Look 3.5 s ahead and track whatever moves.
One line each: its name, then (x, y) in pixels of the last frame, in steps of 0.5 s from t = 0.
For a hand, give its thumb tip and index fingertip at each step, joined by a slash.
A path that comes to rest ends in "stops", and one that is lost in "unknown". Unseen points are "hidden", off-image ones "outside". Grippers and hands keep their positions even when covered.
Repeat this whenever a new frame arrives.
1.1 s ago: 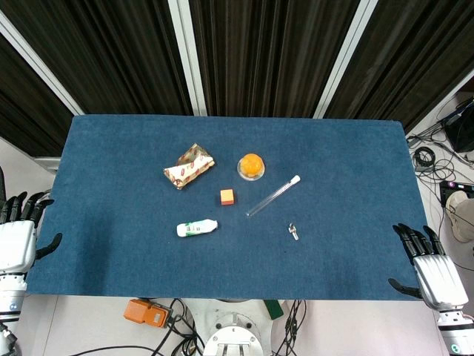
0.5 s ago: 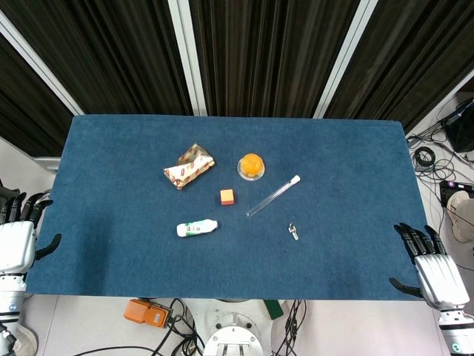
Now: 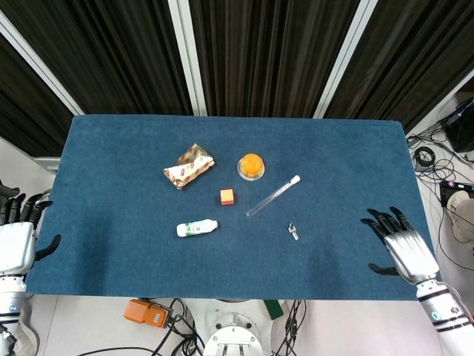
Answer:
small metal clip: (293, 231) (293, 231) (293, 231) (293, 231) (293, 231) (292, 231) (286, 230) (279, 227)
left robot hand: (59, 235)/(53, 202) (54, 235)/(46, 202) (51, 234)/(42, 202) (50, 234)/(39, 201) (47, 233)/(36, 201) (44, 233)/(32, 201) stops
right robot hand: (369, 265)/(361, 220) (319, 241)/(304, 208) (294, 231)/(286, 212) (293, 231)/(288, 218) (292, 230)/(289, 221) (291, 230)/(289, 223) (285, 228)/(283, 222) (278, 225)/(276, 220)

